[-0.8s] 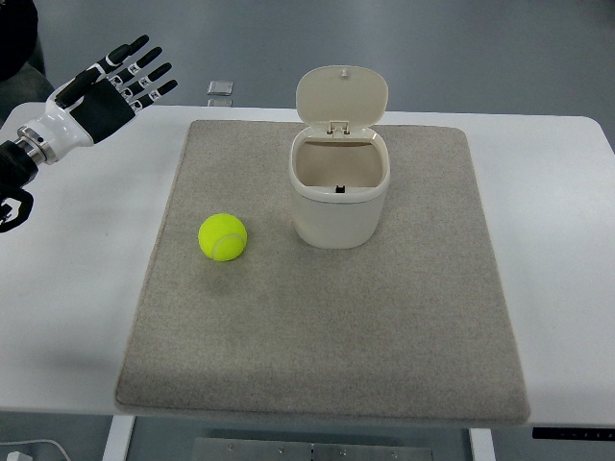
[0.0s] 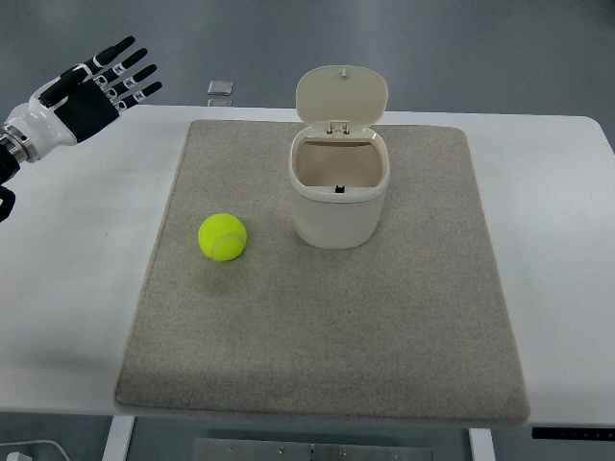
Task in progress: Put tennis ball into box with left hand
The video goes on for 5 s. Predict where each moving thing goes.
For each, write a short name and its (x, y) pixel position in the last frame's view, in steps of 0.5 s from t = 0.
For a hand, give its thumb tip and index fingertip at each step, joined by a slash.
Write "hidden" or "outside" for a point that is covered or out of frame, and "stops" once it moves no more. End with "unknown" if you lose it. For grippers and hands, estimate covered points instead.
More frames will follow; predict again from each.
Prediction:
yellow tennis ball: (223, 237) (223, 237) (223, 237) (223, 237) (223, 237) (224, 221) (231, 190) (276, 145) (323, 149) (337, 166) (346, 184)
left robot hand: (114, 50)/(133, 38) (117, 111)/(119, 54) (130, 190)/(168, 107) (168, 236)/(221, 171) (197, 262)/(252, 220) (205, 244)/(251, 208) (216, 212)/(259, 181) (257, 163)/(307, 141) (303, 164)/(355, 148) (302, 177)/(365, 146) (262, 178)/(341, 116)

